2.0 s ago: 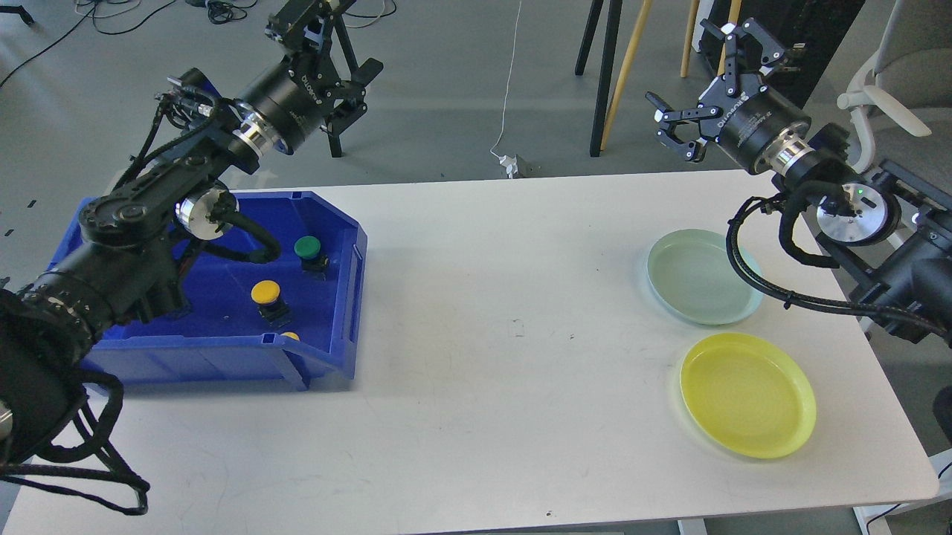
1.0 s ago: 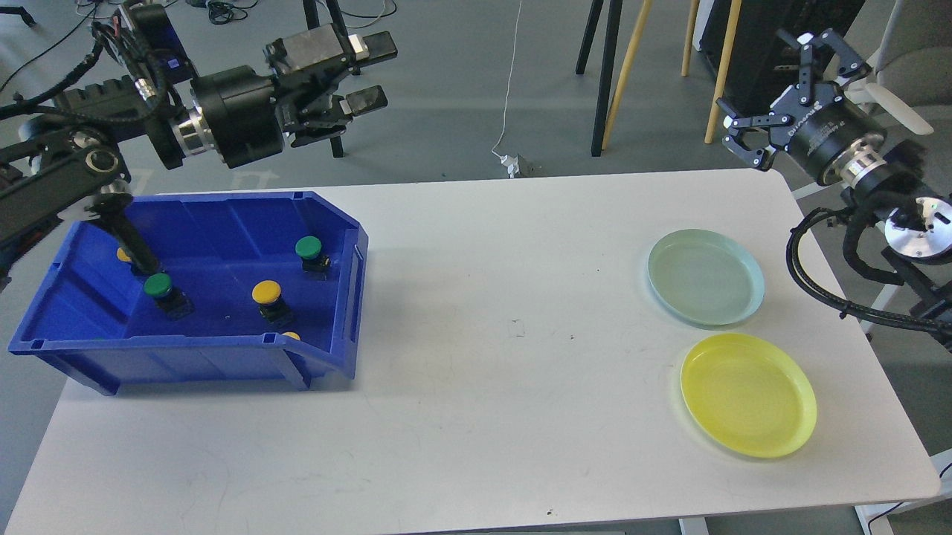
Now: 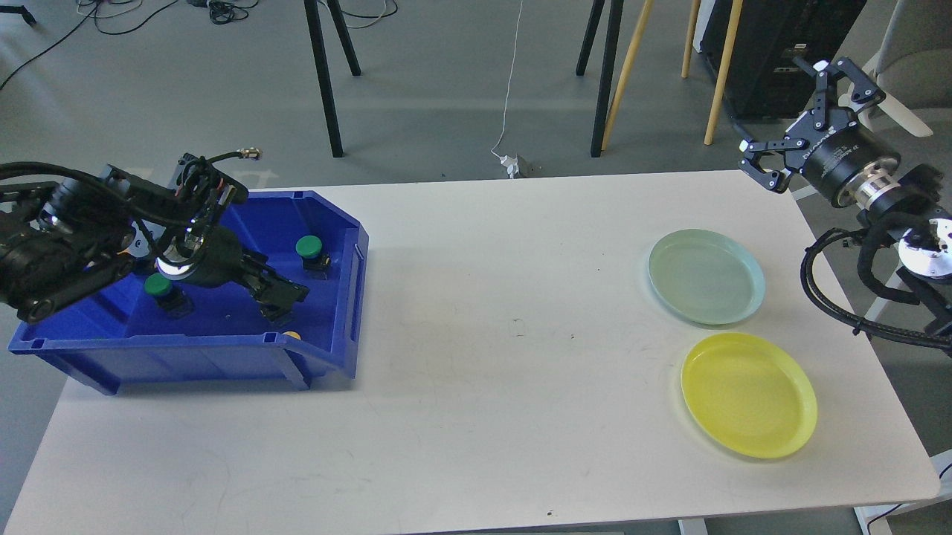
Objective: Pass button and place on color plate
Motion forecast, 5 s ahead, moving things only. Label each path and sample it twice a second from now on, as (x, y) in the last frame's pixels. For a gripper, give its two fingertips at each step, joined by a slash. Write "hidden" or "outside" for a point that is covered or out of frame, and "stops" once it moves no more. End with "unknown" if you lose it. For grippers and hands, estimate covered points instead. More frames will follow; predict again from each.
yellow push button: (271, 302) (271, 302) (274, 301) (282, 289) (341, 207) (441, 183) (540, 159) (537, 158) (535, 151) (593, 181) (759, 327)
robot's left gripper: (293, 292)/(253, 264) (289, 292)/(249, 265) (280, 301)/(255, 285) (267, 291)/(265, 289) (343, 187)/(340, 186) (510, 157)/(508, 160) (524, 164)/(523, 167) (516, 158)/(515, 162) (512, 144)/(504, 177) (497, 133)/(492, 184) (396, 77)/(395, 132)
robot's right gripper: (796, 61)/(739, 121) (792, 73)/(736, 132) (792, 78)/(737, 137) (791, 83)/(737, 141) (834, 57)/(778, 122) (688, 88)/(647, 153) (577, 136)/(552, 193) (557, 136)/(545, 163) (546, 145)/(546, 146) (589, 133)/(589, 133) (804, 343)/(804, 343)

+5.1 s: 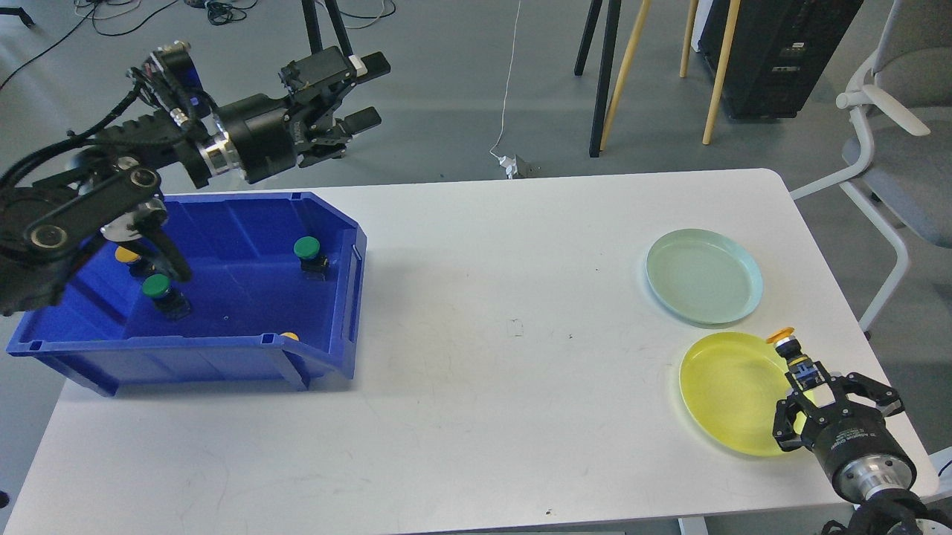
yellow push button: (796, 360) (766, 383) (756, 389) stops
green push button: (167, 294) (167, 294) (167, 294) (167, 294) (167, 294) (170, 294) (179, 282) (234, 239) (458, 112) (538, 174) (538, 177)
robot's left gripper: (374, 83)/(359, 126) (241, 227)/(190, 205) (190, 279)/(136, 258) (178, 294)/(123, 274) (174, 293)/(121, 274) (173, 296)/(135, 282) (154, 293)/(149, 291) (203, 238)/(199, 236) (462, 116)/(458, 118) (515, 178)/(511, 181) (516, 182)/(512, 184)
robot's right gripper: (805, 371)/(799, 373) (814, 360)/(749, 386) (846, 232)/(769, 260) (846, 226)/(768, 253) (845, 229)/(766, 256) (846, 230)/(767, 257) (846, 230)/(767, 257) (834, 214)/(762, 256) (731, 151)/(684, 219) (647, 136)/(610, 203) (599, 132)/(571, 198)

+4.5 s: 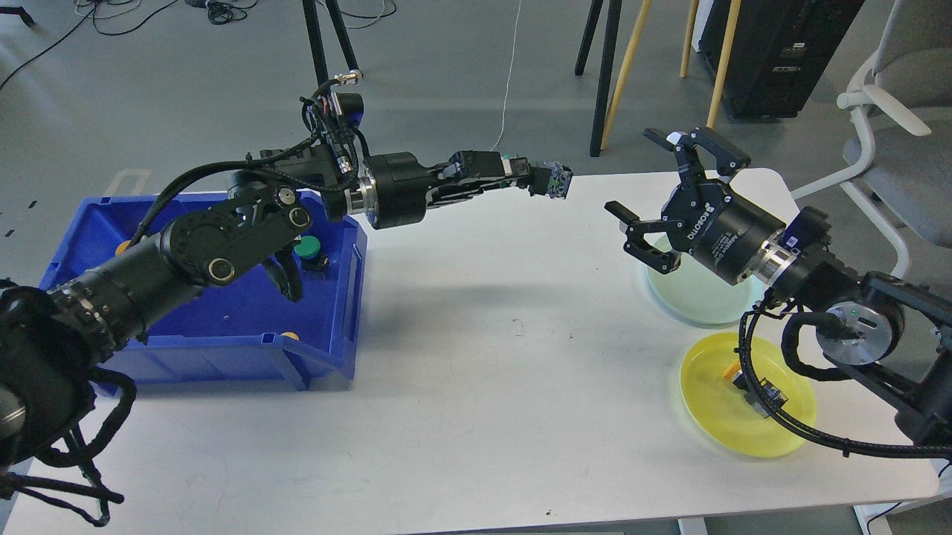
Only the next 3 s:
green push button: (537, 175) (538, 177) (538, 178) (538, 180) (543, 188) (602, 208) (722, 250)
robot's right gripper: (646, 133)/(609, 200) (596, 133)/(569, 198) (571, 143)/(548, 202) (534, 172)/(532, 177) (534, 184)/(534, 184) (622, 180)/(622, 181) (766, 244)/(758, 260)

